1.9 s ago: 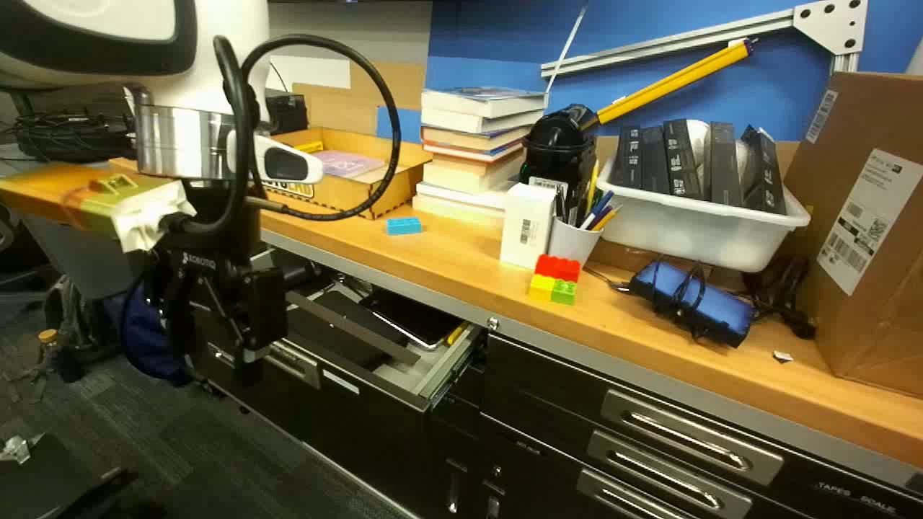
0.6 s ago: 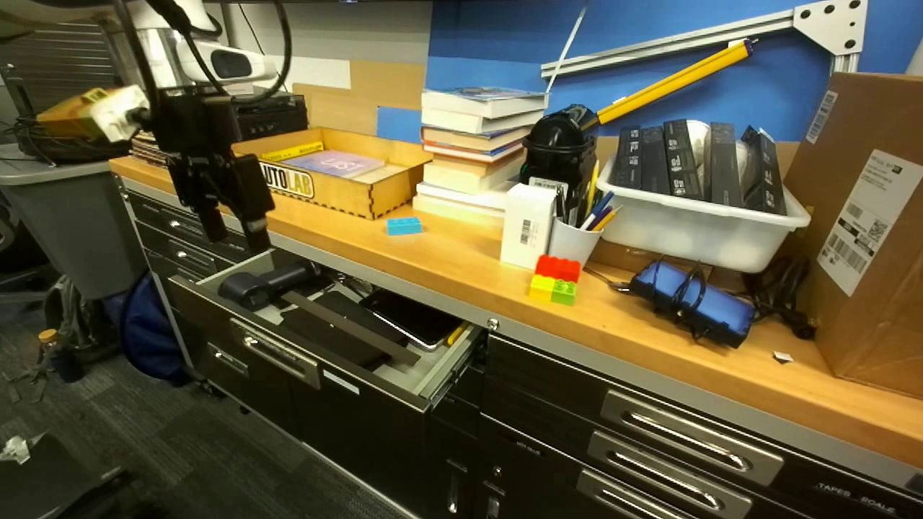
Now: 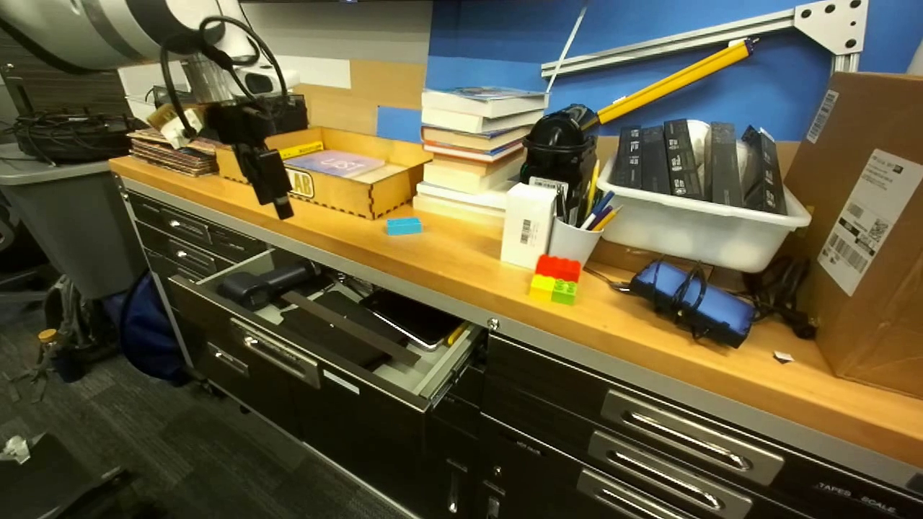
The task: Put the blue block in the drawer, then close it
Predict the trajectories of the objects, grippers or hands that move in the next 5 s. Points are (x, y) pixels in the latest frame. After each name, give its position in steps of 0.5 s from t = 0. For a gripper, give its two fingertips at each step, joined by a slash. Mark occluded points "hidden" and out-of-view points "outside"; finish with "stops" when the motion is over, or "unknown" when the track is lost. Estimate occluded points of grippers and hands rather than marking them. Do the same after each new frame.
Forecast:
gripper: (289, 217)/(269, 204) (335, 224)/(321, 210) (357, 216)/(346, 202) (357, 216)/(347, 202) (374, 218)/(368, 203) (388, 223)/(384, 208) (396, 219)/(394, 208) (406, 231)/(403, 215) (410, 245)/(407, 233) (411, 242)/(409, 235) (418, 253)/(416, 247)

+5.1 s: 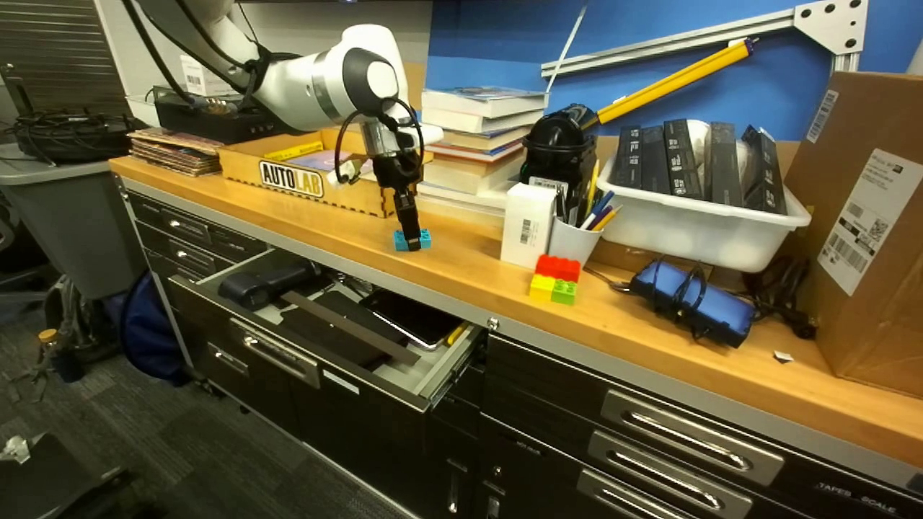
blue block: (412, 239) (395, 252) (366, 284) (346, 327) (339, 342) (339, 342) (339, 342) (339, 341) (342, 339) (364, 320) (389, 298)
black drawer with silver handle: (326, 339) (326, 339) (326, 339) (326, 339) (326, 339) (326, 339) (326, 339) (326, 339) (329, 337) (346, 328) (363, 320)
gripper: (418, 255)/(416, 248) (400, 267)/(399, 260) (372, 301)/(372, 294) (353, 322)/(354, 310) (351, 312)/(352, 291) (353, 327)/(353, 303) (342, 356)/(320, 330) (327, 390)/(287, 367) (325, 391)/(287, 368) (347, 364)/(311, 344) (369, 330)/(335, 314)

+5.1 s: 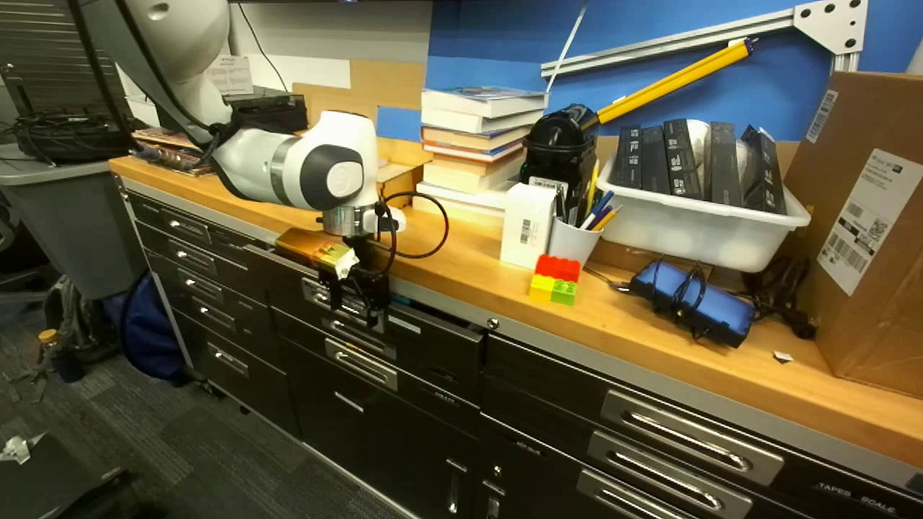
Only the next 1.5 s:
gripper: (371, 326)/(338, 311) (372, 320)/(344, 301) (371, 319)/(344, 300) (364, 286)/(336, 273)

